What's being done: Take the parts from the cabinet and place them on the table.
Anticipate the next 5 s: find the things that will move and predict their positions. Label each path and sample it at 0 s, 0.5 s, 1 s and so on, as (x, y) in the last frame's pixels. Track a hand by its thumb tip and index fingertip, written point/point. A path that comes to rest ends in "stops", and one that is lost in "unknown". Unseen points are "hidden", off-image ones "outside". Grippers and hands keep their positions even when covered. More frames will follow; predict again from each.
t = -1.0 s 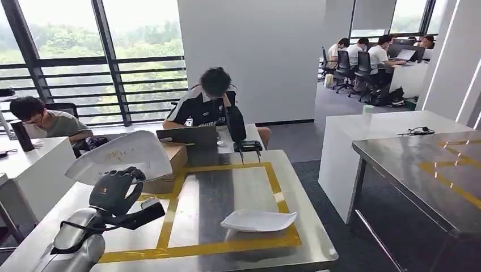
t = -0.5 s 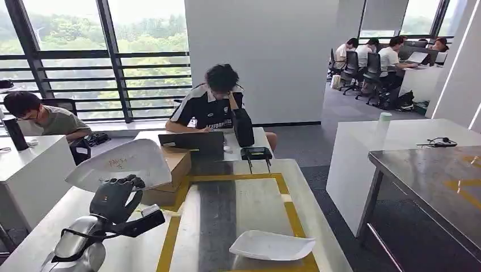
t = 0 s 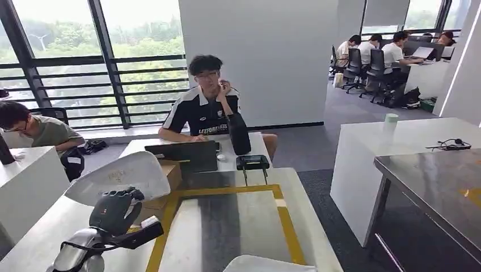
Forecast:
white curved plastic part: (121, 180) (109, 208) (117, 230) (124, 243) (136, 241) (150, 235) (155, 221) (169, 201) (170, 191) (180, 178) (180, 167)
left robot hand: (139, 204)/(143, 198) (122, 225)/(126, 217) (112, 230)/(119, 213) (110, 225)/(120, 203) (134, 220)/(144, 192) (149, 218)/(158, 190) (148, 228)/(158, 194) (141, 243)/(145, 202) (141, 245)/(143, 204) (139, 250)/(139, 208) (139, 252)/(139, 210)

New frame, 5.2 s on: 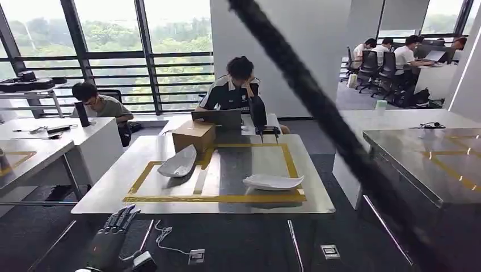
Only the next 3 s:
white curved plastic part: (179, 163) (187, 153) (180, 150) (188, 144) (183, 142) stops
left robot hand: (140, 252)/(140, 210) (138, 252)/(138, 208) (139, 256)/(140, 213) (141, 260)/(143, 216) (142, 264)/(146, 219) (143, 267)/(146, 223) (144, 268)/(148, 224)

